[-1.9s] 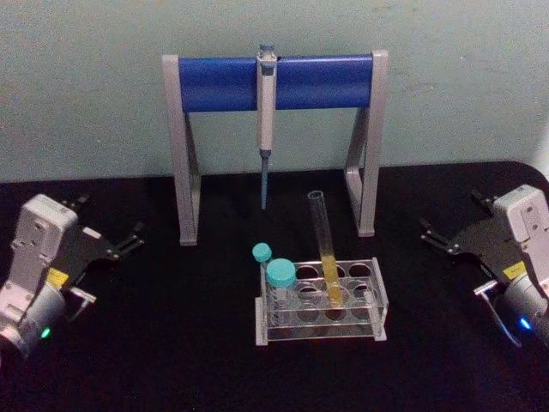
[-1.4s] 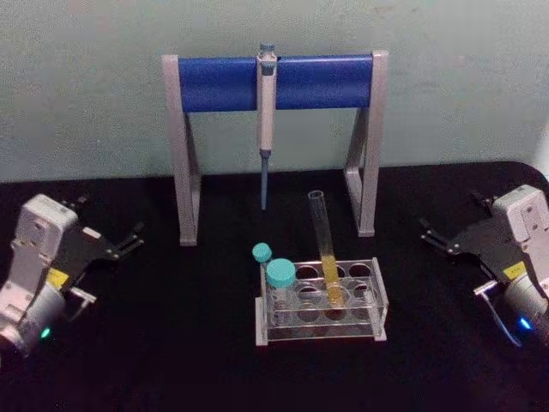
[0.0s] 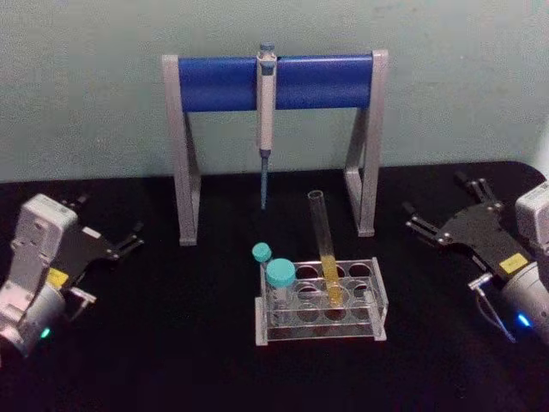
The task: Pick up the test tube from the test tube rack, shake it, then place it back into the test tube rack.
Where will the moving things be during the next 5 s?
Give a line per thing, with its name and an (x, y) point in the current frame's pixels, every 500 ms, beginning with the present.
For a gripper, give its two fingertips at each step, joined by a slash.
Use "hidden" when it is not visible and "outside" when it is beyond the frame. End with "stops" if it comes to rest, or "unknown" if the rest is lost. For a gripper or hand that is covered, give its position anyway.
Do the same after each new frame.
glass test tube with yellow liquid: (326, 251) (326, 251) (326, 251) (326, 251) (326, 251) (326, 251) (326, 251) (326, 251) (329, 249) (332, 240) (335, 227)
robot's right gripper: (408, 204)/(458, 174) (369, 219)/(412, 181) (334, 232)/(372, 193) (314, 226)/(349, 190) (303, 230)/(337, 195) (303, 232)/(337, 200) (303, 233)/(337, 200) (306, 229)/(333, 202) (315, 221)/(326, 210) (317, 220)/(325, 212) (318, 216)/(327, 208)

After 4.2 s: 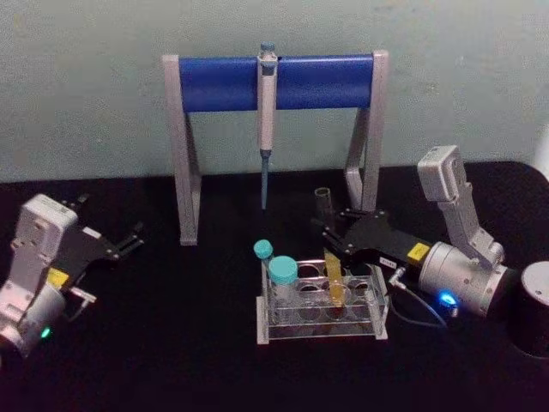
glass test tube with yellow liquid: (330, 248) (333, 235) (336, 222) (347, 189) (353, 180) (334, 191) (363, 214) (377, 197) (367, 176) (353, 203) (378, 214)
robot's right gripper: (317, 220)/(325, 212) (317, 220)/(325, 212) (322, 203)/(331, 195) (342, 158)/(352, 149) (348, 153)/(358, 144) (327, 163)/(337, 154) (340, 202)/(348, 191) (369, 172)/(379, 161) (364, 142)/(375, 135) (345, 170)/(353, 162) (366, 194)/(374, 183)

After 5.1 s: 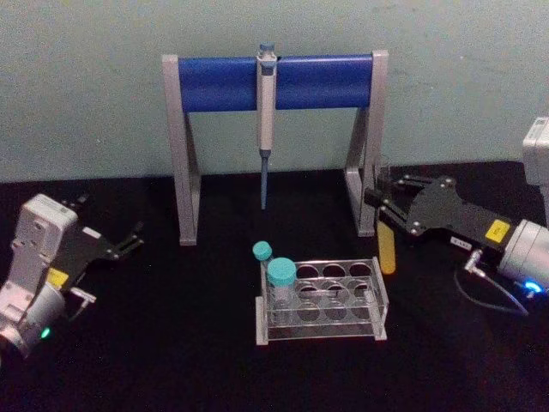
glass test tube with yellow liquid: (385, 215) (363, 212) (341, 209) (332, 202) (344, 188) (355, 173) (354, 189) (353, 205) (345, 221) (340, 225) (337, 229)
robot's right gripper: (371, 189)/(380, 178) (359, 155)/(369, 146) (324, 162)/(333, 152) (330, 196)/(337, 184) (378, 172)/(387, 162) (348, 147)/(358, 139) (340, 172)/(347, 162) (348, 181)/(356, 171) (337, 195)/(344, 185) (332, 197)/(340, 188) (328, 202)/(335, 193)

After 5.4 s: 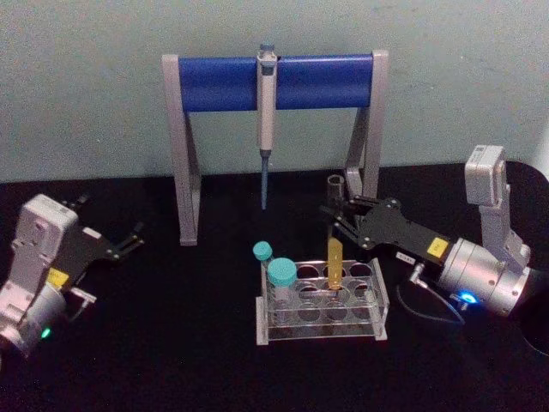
glass test tube with yellow liquid: (335, 233) (333, 240) (331, 246) (330, 250) (329, 252) stops
robot's right gripper: (325, 206)/(332, 197) (322, 214)/(329, 205) (320, 219)/(327, 211) (318, 224)/(325, 215) (318, 226)/(325, 217) (317, 228)/(324, 219) (317, 228)/(324, 218) (309, 236)/(329, 210) (306, 242)/(334, 205) (319, 213)/(351, 176) (375, 173)/(423, 150)

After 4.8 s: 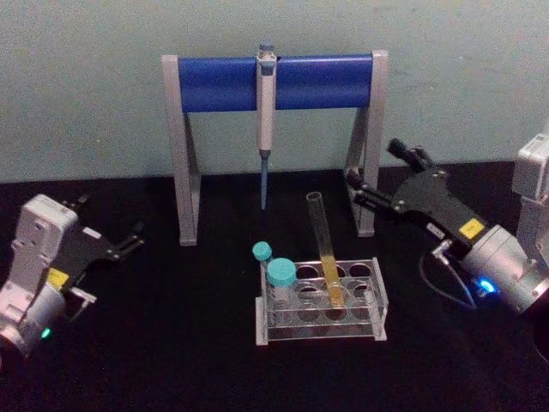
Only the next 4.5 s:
robot's right gripper: (355, 171)/(398, 141) (380, 201)/(427, 181) (376, 218)/(421, 199) stops

